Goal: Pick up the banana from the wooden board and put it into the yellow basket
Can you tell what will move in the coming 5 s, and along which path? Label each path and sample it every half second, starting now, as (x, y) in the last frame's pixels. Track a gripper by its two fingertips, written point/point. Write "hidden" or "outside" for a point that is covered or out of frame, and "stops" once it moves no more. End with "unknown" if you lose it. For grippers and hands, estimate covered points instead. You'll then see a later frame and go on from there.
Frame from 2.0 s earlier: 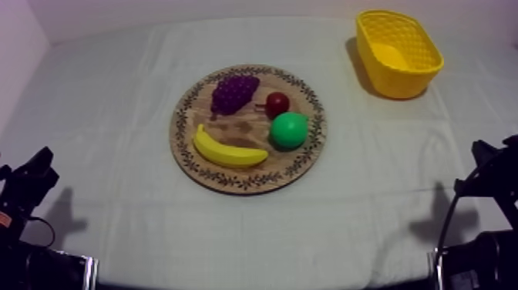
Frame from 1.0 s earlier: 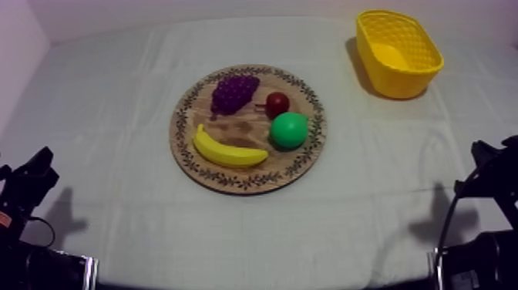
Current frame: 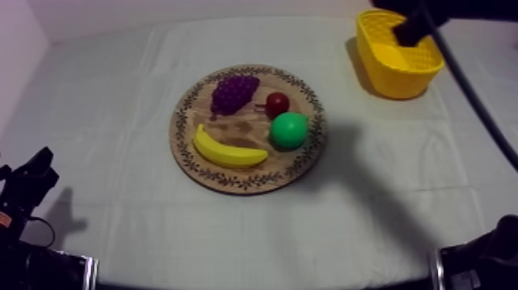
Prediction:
yellow banana: (227, 152) (227, 152) (227, 152) (227, 152) (227, 152) (227, 152) (227, 152) (227, 152) (228, 151) (224, 135) (247, 53)
robot's right gripper: (373, 2)/outside (262, 94)/(263, 89) (231, 153)/(238, 118) (229, 164)/(241, 108) (224, 172)/(235, 122) (218, 179)/(229, 136) (218, 170)/(230, 131) (221, 169)/(231, 135) (223, 165)/(229, 144) (217, 149)/(225, 129) (235, 66)/(246, 49)

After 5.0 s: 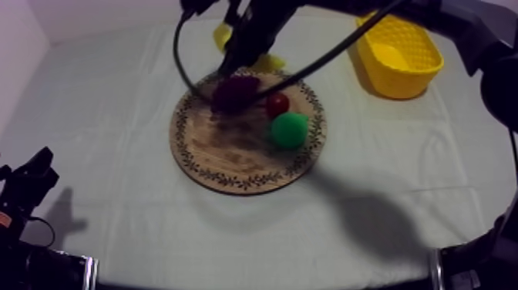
yellow banana: (247, 53) (317, 2) (375, 1) (382, 20) (390, 40) (391, 49) (390, 56) (390, 62) stops
robot's right gripper: (235, 66)/(246, 49) (297, 0)/outside outside (389, 10)/(405, 8) (390, 38)/(406, 36) (386, 50)/(403, 48) (390, 45)/(400, 44) (375, 36)/(380, 35) (423, 28)/(428, 28) (478, 80)/(480, 80) (472, 148)/(473, 148)

